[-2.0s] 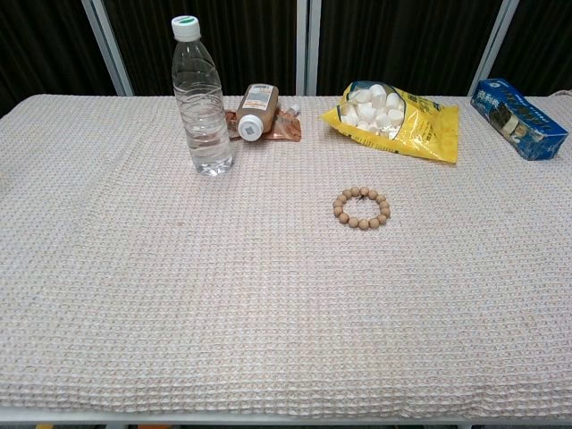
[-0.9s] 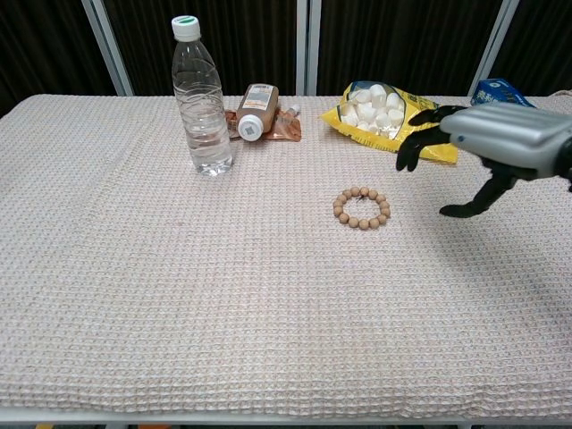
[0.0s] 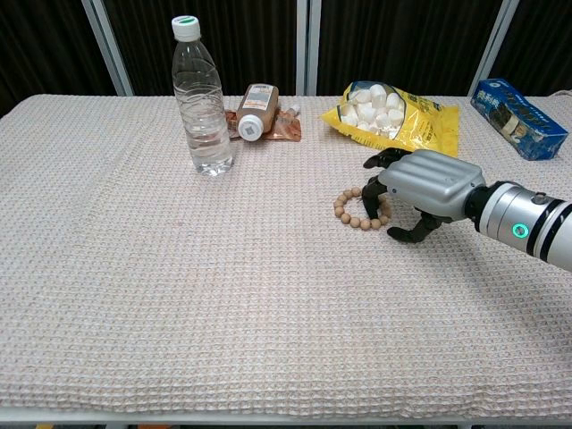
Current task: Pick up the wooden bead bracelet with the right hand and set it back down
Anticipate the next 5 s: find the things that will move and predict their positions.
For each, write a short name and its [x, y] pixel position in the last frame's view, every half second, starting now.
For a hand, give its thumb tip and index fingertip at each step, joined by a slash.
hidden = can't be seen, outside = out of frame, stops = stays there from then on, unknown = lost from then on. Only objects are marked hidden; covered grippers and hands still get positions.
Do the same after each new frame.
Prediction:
wooden bead bracelet: [363, 208] [385, 193] [393, 163] [408, 104] [425, 90] [404, 130] [422, 105] [450, 79] [465, 74] [473, 72] [477, 68]
black and silver robot hand: [389, 231]/[374, 217] [394, 193]/[386, 189] [409, 156]/[404, 150] [484, 30]/[425, 90] [502, 22]/[438, 57] [440, 77]/[417, 120] [457, 63]/[433, 87] [509, 17]/[476, 47] [517, 15]/[500, 43] [511, 28]/[514, 44] [507, 31]/[518, 43]

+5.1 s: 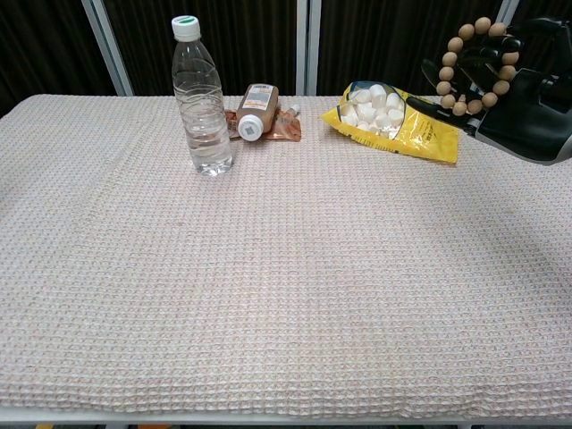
wooden bead bracelet: [477, 67] [473, 57] [464, 54] [452, 59] [434, 74] [418, 86] [405, 95] [400, 97] [402, 97] [399, 92] [391, 95]
black and silver robot hand: [507, 30]/[518, 43] [501, 19]/[494, 18] [491, 25]/[476, 12] [474, 40]/[438, 18] [457, 43]/[396, 39] [439, 34]/[388, 58] [417, 56]/[382, 74] [416, 68]/[379, 78] [416, 69]/[387, 79] [404, 77]/[375, 74] [397, 96]/[356, 73]

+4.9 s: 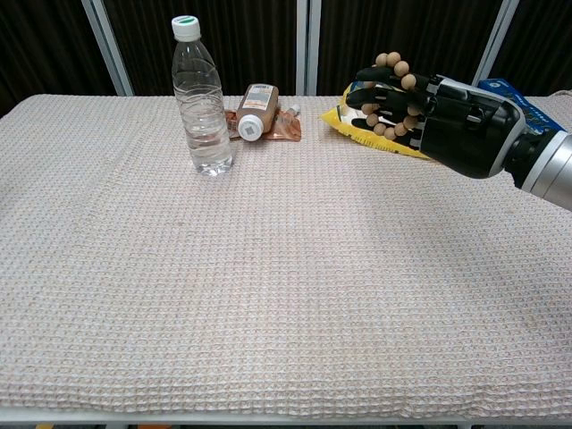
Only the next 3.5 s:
wooden bead bracelet: [391, 96] [395, 92] [401, 104] [385, 139] [366, 189] [388, 174] [429, 246] [433, 274]
black and silver robot hand: [393, 98]/[357, 76] [412, 85]/[355, 63] [437, 51]/[365, 79] [378, 175]/[349, 140] [381, 230]/[361, 190] [399, 161]/[372, 149] [426, 115]/[381, 104] [462, 108]/[423, 62]

